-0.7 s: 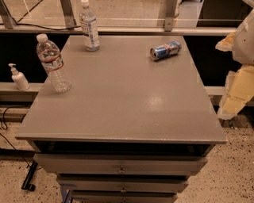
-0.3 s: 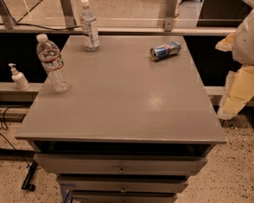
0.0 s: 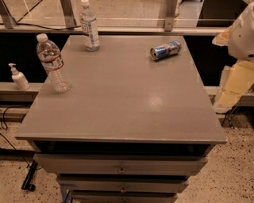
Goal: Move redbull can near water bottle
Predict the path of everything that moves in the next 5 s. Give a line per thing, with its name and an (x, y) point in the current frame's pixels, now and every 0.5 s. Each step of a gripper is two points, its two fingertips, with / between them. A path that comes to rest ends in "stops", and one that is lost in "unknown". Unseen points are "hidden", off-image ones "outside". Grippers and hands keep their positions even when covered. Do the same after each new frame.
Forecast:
blue and silver Red Bull can: (166, 51) (166, 51) (166, 51) (166, 51) (166, 51) (166, 51) (166, 51) (165, 53) (165, 50) (166, 46) (167, 46)
robot gripper: (219, 110)/(213, 42) (202, 89)/(198, 32) (189, 76)/(188, 26) (178, 67)/(180, 24) (172, 66)/(175, 26) (168, 67)/(171, 31) (165, 68)/(167, 40) (166, 62)/(167, 46) (168, 56)/(168, 44) (170, 53)/(168, 40) (172, 54)/(169, 40)

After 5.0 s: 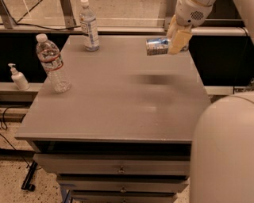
blue and silver Red Bull can: (167, 46) (161, 49) (155, 52) (145, 58) (124, 68) (104, 77) (91, 82) (81, 84) (77, 82) stops
robot gripper: (172, 54)/(169, 40) (167, 57)/(163, 43) (161, 61)/(158, 46) (151, 66)/(147, 52) (131, 76)/(125, 62) (112, 84)/(105, 70) (100, 89)/(91, 74) (90, 91)/(81, 76) (86, 89)/(77, 75) (83, 87)/(74, 73) (84, 89)/(74, 75)

